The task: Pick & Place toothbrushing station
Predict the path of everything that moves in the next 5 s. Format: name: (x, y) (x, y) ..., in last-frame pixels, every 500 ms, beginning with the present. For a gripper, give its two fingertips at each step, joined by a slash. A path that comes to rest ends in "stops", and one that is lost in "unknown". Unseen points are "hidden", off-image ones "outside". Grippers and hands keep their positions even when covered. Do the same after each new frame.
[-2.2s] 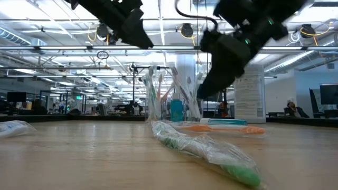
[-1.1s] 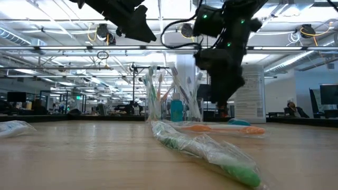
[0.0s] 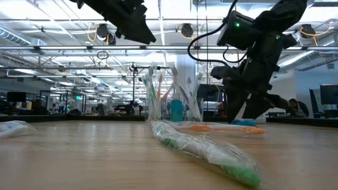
small blue mouthwash bottle: (243, 123) (248, 125) (213, 107) (181, 80) (169, 79) (167, 82) (166, 81) (165, 81) (164, 81) (166, 85) (169, 104)
robot's left gripper: (150, 43)/(156, 41) (151, 42)/(156, 40) (151, 41)/(157, 39) (156, 37)/(160, 35) (158, 33)/(161, 31) stops
robot's right gripper: (230, 123)/(241, 128) (230, 127)/(236, 130) (203, 110)/(208, 115) (172, 59)/(175, 63) (157, 66)/(161, 68) (165, 71)/(168, 73) (161, 68)/(165, 68) (159, 67)/(162, 68) (158, 67)/(160, 68) (159, 71)/(161, 71) (162, 75)/(164, 75)

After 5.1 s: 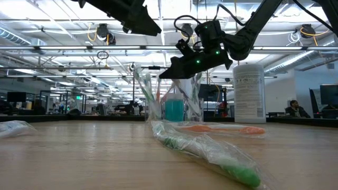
wrapped orange toothbrush: (215, 128) (215, 128) (215, 128) (215, 128) (215, 128) (215, 127) (215, 126) (203, 86) (187, 52) (183, 62) (186, 82)
robot's left gripper: (157, 34)/(161, 32) (156, 36)/(160, 34) (155, 40)/(158, 37) (151, 43)/(154, 39) (149, 44)/(151, 40) (149, 45)/(151, 40) (149, 44)/(151, 40) (150, 43)/(152, 39) (147, 28)/(152, 28) (148, 29)/(152, 29) (141, 40)/(146, 39)
robot's right gripper: (161, 75)/(164, 75) (160, 71)/(163, 72) (174, 74)/(176, 77) (181, 76)/(184, 82) (174, 100)/(177, 104) (177, 131)/(180, 131) (180, 135)/(181, 135) (171, 77)/(171, 78) (164, 31)/(164, 31) (169, 50)/(169, 51) (171, 65)/(172, 65)

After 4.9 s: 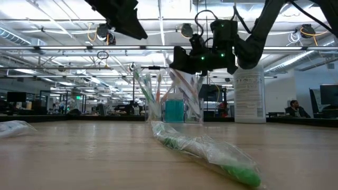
small blue mouthwash bottle: (170, 108) (171, 108) (171, 108) (172, 108) (173, 108) (175, 108) (181, 108) (189, 108) stops
wrapped orange toothbrush: (185, 83) (190, 81) (190, 84) (190, 87) (193, 88) (199, 89) (205, 93) (208, 95) stops
clear organizer with toiletries: (174, 110) (175, 110) (176, 110) (177, 110) (177, 110) (181, 110) (187, 110) (191, 110) stops
robot's right gripper: (172, 64)/(172, 65) (178, 64)/(179, 64) (180, 67)/(181, 67) (179, 73)/(180, 73) (183, 70)/(183, 70) (193, 68)/(194, 68) (201, 77)/(202, 76) (201, 77)/(205, 77) (198, 68)/(205, 66) (186, 60)/(195, 60) (187, 72)/(195, 71)

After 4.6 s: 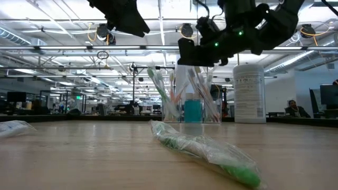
robot's left gripper: (145, 36)/(149, 32) (145, 36)/(149, 32) (144, 37)/(149, 33) (143, 38)/(148, 33) (144, 35)/(150, 26) (134, 30)/(139, 16) (87, 42)/(93, 23) (28, 89)/(34, 73) outside outside outside
robot's right gripper: (181, 62)/(189, 63) (192, 72)/(200, 70) (193, 70)/(202, 67) (188, 67)/(195, 68) (190, 60)/(193, 64) (197, 56)/(197, 63) (197, 57)/(198, 63) (197, 57)/(198, 63) (197, 58)/(196, 60) (198, 59)/(195, 59) (197, 57)/(193, 56)

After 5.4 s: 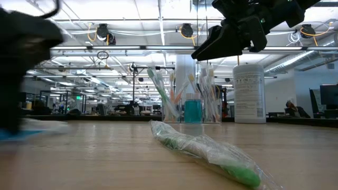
wrapped blue toothbrush: (27, 130) (111, 71) (144, 56) (161, 60) (168, 68) (170, 72) (173, 75) (175, 85) (177, 93) stops
robot's left gripper: outside/(4, 135) (124, 54)/(125, 53) (157, 37)/(158, 36) (166, 53)/(168, 51) (174, 52)/(175, 51) (172, 53)/(174, 53) (173, 68)/(175, 68) (177, 76)/(179, 76) (177, 83)/(179, 83) (176, 91)/(178, 91) (181, 93)/(183, 93)
robot's right gripper: (197, 58)/(193, 56) (197, 56)/(194, 58) (215, 81)/(213, 82) (216, 82)/(216, 85) (216, 82)/(216, 85) (215, 82)/(214, 83) (210, 82)/(208, 81) (207, 84)/(206, 83) stops

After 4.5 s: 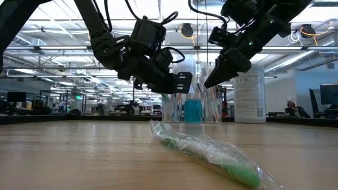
robot's left gripper: (176, 91)/(178, 91) (181, 93)/(183, 93) (177, 90)/(185, 91) (170, 60)/(178, 58) (147, 42)/(151, 41) (127, 27)/(130, 25) (115, 34)/(118, 31) (125, 35)/(128, 32) stops
robot's right gripper: (206, 85)/(206, 84) (206, 85)/(206, 84) (206, 85)/(206, 84) (207, 86)/(206, 84) (205, 85)/(207, 85) (204, 83)/(208, 85) (206, 83)/(209, 87) (207, 73)/(209, 79) (188, 61)/(189, 72) (172, 53)/(173, 69) (162, 52)/(167, 71)

